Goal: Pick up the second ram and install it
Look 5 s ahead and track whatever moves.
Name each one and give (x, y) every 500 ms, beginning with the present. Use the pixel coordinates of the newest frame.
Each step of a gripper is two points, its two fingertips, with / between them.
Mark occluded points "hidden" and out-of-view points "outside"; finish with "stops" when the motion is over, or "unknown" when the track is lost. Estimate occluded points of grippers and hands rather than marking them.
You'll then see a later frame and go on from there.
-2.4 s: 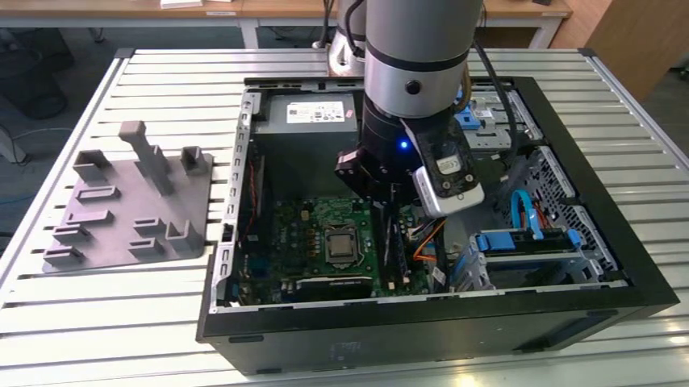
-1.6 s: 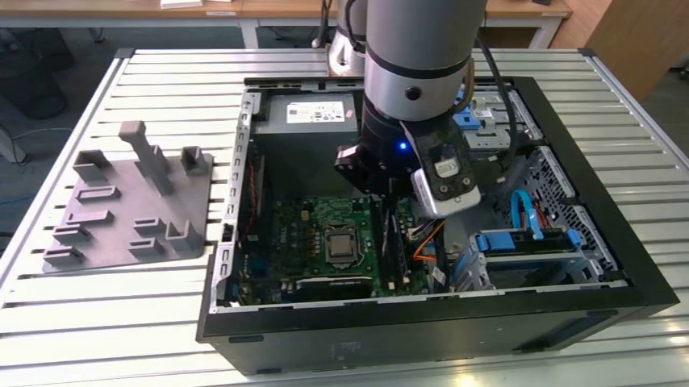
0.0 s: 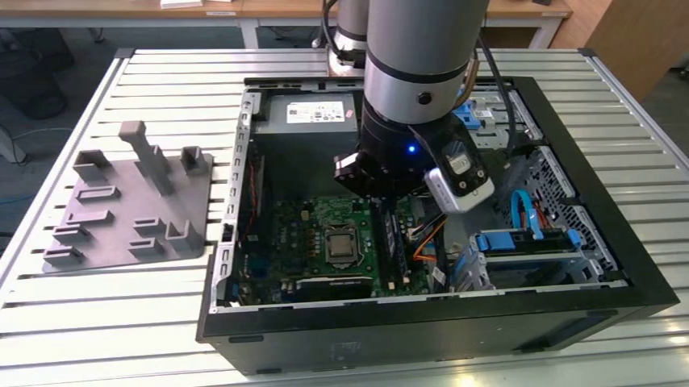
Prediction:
blue RAM stick: (385, 201) (385, 202) (385, 203) (385, 205) (385, 209) (385, 214) (384, 218) (383, 222) (383, 226) (383, 230) (382, 233)
gripper: (395, 211)/(392, 212) (395, 211)/(392, 212) (395, 212)/(392, 212) (395, 214)/(392, 214) (394, 217)/(391, 217) (393, 221)/(390, 221) (392, 224)/(389, 224) (392, 227)/(389, 227) (391, 231)/(388, 231) (390, 234)/(387, 234) (390, 237)/(386, 237)

